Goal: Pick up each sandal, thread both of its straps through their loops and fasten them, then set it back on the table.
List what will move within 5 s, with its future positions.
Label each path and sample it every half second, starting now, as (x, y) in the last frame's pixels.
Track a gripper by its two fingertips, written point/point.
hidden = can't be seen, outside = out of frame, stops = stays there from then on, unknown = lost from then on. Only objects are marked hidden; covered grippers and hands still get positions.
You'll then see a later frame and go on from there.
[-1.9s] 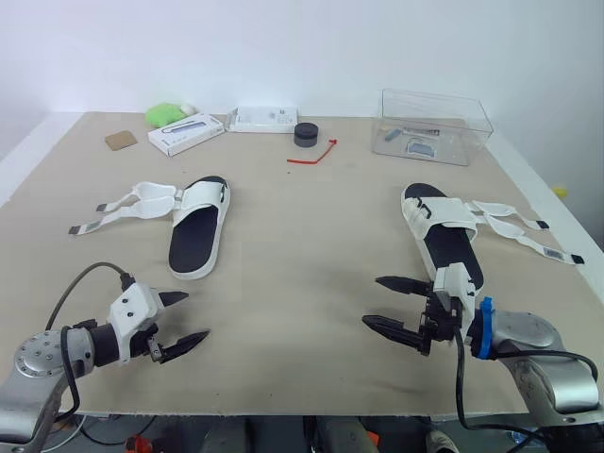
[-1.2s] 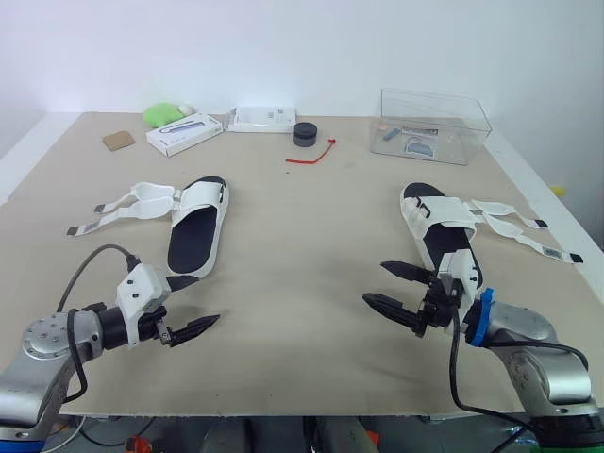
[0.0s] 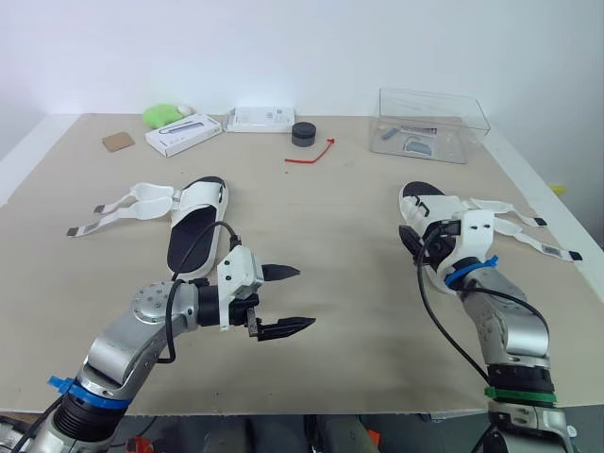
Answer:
white and black sandal: (447, 234) (447, 234) (429, 244) (385, 267) (340, 291) stops
left gripper: (301, 272)/(316, 320) (300, 272)/(317, 320) (290, 271)/(307, 319) (267, 268)/(281, 315) (244, 265)/(256, 311) (250, 266)/(261, 313) (256, 267)/(266, 315) (264, 279)/(268, 310) (271, 291)/(270, 304) (276, 297)/(272, 303) (279, 299)/(275, 304)
right gripper: (434, 223)/(399, 226) (428, 223)/(398, 223) (412, 237)/(387, 238) (380, 272)/(361, 279) (347, 306)/(335, 321) (356, 296)/(347, 333) (364, 287)/(360, 344) (348, 259)/(349, 296) (332, 232)/(338, 249) (326, 215)/(333, 222) (326, 205)/(331, 211)

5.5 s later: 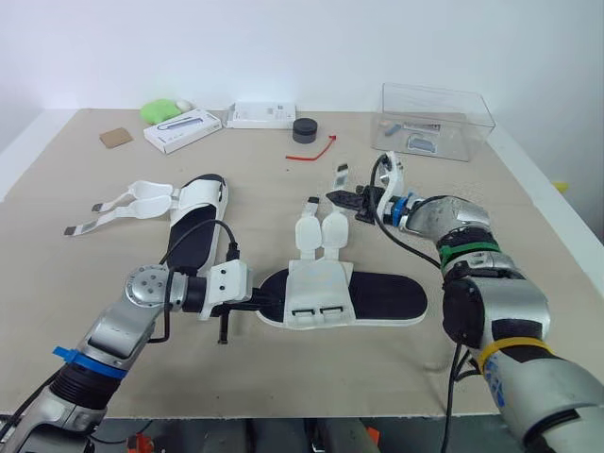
right gripper: (326, 195)/(330, 199) (319, 223)/(308, 231) (320, 294)/(317, 292) (351, 294)/(341, 260) (341, 336)/(340, 284) (341, 334)/(330, 366) (323, 334)/(317, 337) (321, 329)/(317, 331) (327, 292)/(323, 292) (330, 272)/(327, 272) (330, 279)/(327, 279)

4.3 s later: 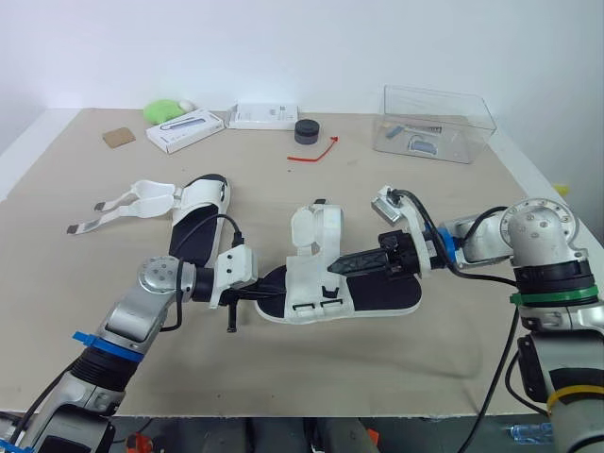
white and black sandal: (335, 281) (337, 286) (338, 291) (339, 293) (339, 294) (341, 298) (342, 301) stops
right gripper: (330, 269)/(327, 269) (330, 276)/(327, 276) (330, 283)/(327, 284) (330, 287)/(327, 287) (328, 289)/(324, 290) (326, 298)/(322, 299) (327, 308)/(323, 310) (326, 302)/(321, 304) (325, 298)/(320, 301) (335, 317)/(331, 325) (356, 338)/(351, 363)

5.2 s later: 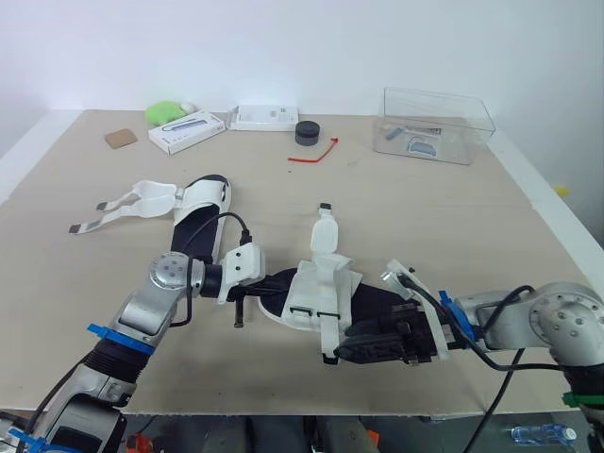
white and black sandal: (343, 303) (335, 283) (336, 282) (337, 284) (337, 284) (337, 284) (337, 283) (336, 282) (336, 281) (335, 275) (335, 272)
right gripper: (345, 331)/(334, 352) (328, 328)/(323, 331) (335, 337)/(331, 339) (345, 368)/(341, 370) (359, 357)/(356, 386) (364, 350)/(352, 342) (348, 350)/(325, 312) (333, 343)/(320, 327) (325, 327)/(322, 320) (327, 268)/(324, 264) (329, 242)/(325, 241)

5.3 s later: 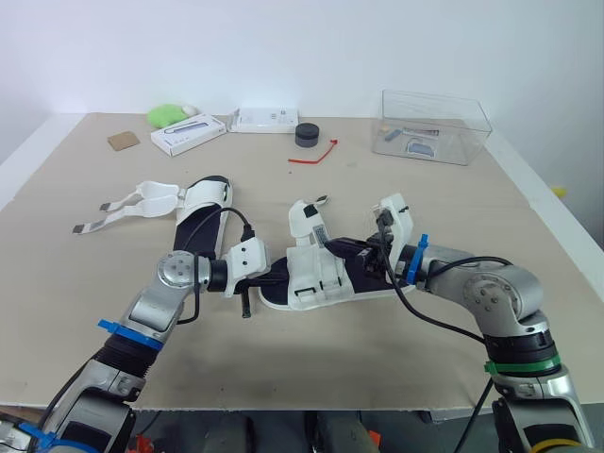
right gripper: (328, 243)/(324, 243) (352, 227)/(331, 240) (314, 210)/(311, 204) (311, 213)/(306, 208) (308, 216)/(302, 212) (305, 219)/(298, 216) (280, 208)/(268, 203) (281, 193)/(262, 179) (282, 175)/(274, 169) (279, 179)/(275, 176) (285, 270)/(280, 267)

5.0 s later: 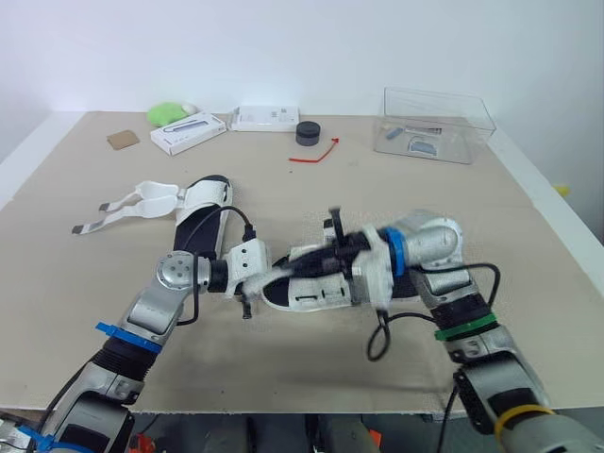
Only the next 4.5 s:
white and black sandal: (338, 277) (341, 285) (342, 286) (344, 287) (345, 288) (345, 288) stops
right gripper: (285, 270)/(280, 267) (301, 300)/(287, 279) (323, 304)/(317, 251) (321, 317)/(313, 317) (313, 324)/(299, 353) (305, 331)/(296, 344) (304, 290)/(299, 291) (309, 264)/(305, 265) (316, 272)/(312, 274) (317, 269)/(312, 271)

